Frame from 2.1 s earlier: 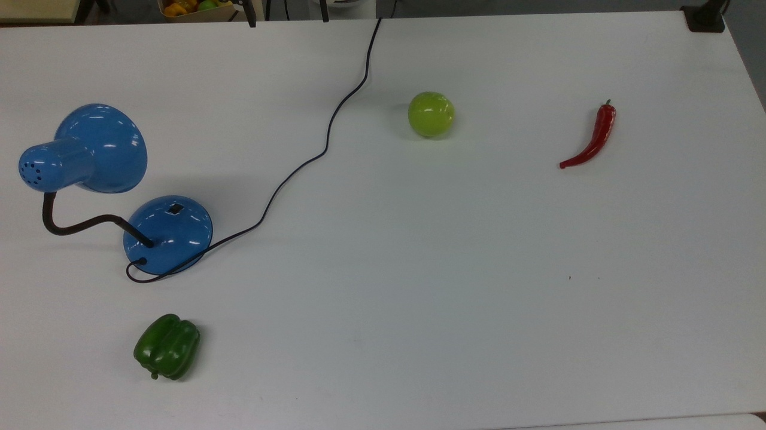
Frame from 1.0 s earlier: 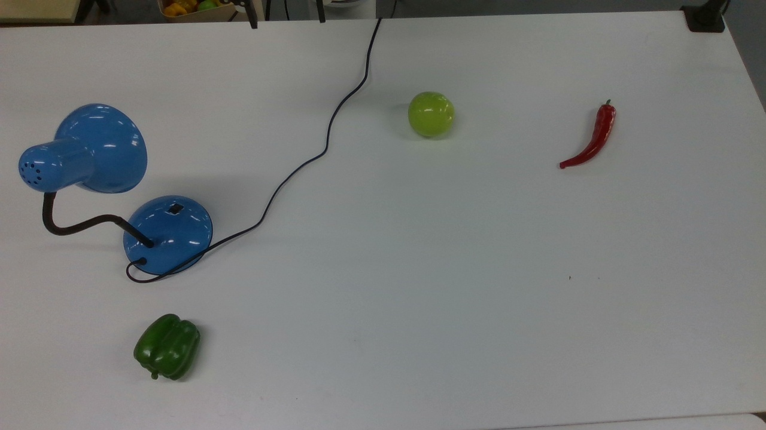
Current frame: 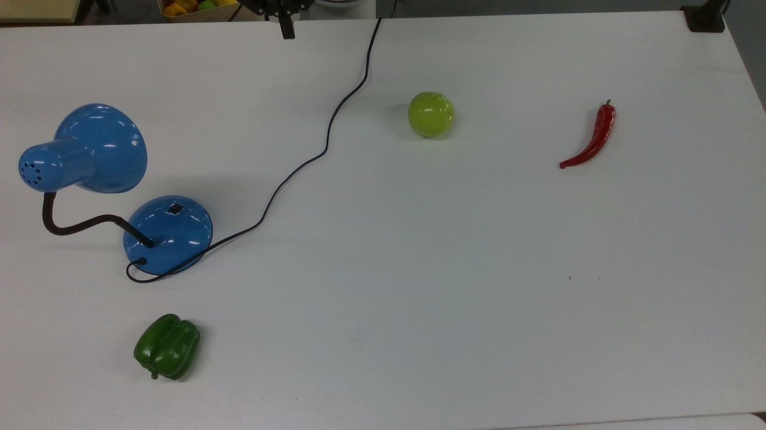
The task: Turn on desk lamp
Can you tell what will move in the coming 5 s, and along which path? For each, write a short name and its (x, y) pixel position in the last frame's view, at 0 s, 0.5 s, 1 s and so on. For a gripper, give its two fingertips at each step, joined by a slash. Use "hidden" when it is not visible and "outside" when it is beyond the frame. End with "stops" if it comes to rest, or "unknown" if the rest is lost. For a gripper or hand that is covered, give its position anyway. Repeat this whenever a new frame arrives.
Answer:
gripper: (287, 34)/(288, 34) (287, 43)/(287, 43) (261, 58)/(261, 58) (225, 88)/(226, 88) (208, 115)/(208, 115) (197, 156)/(198, 156) (176, 179)/(176, 179) (169, 190)/(169, 191) (164, 202)/(164, 202) stops

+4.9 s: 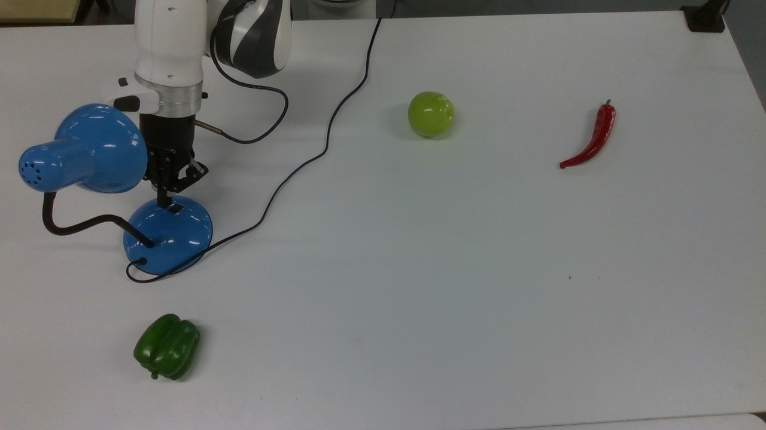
blue desk lamp: (116, 190) (116, 190) (116, 190) (116, 190) (113, 194) (109, 196) (105, 200) stops
gripper: (166, 205)/(166, 205) (170, 207)/(170, 207) (171, 208)/(172, 208) (171, 208)/(171, 208) (169, 211)/(169, 211) (163, 213)/(163, 213) (158, 215)/(158, 215) stops

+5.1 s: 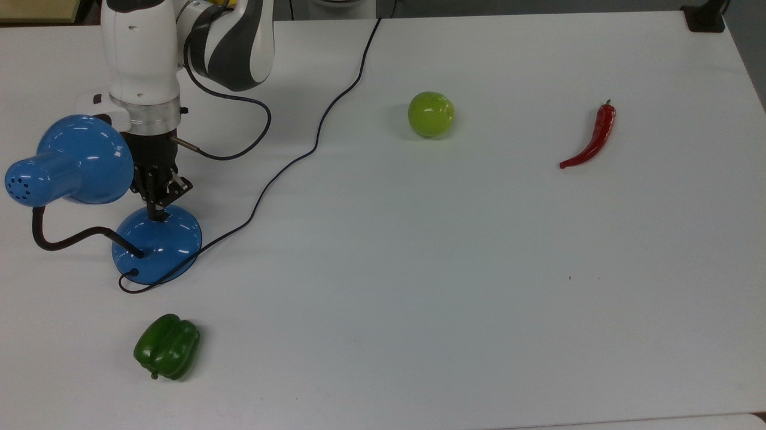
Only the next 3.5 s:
gripper: (157, 217)/(158, 217) (159, 218)/(159, 218) (157, 219)/(157, 219) (155, 219)/(155, 219) (171, 187)/(172, 188) (204, 136)/(213, 138) (212, 56)/(257, 60) outside

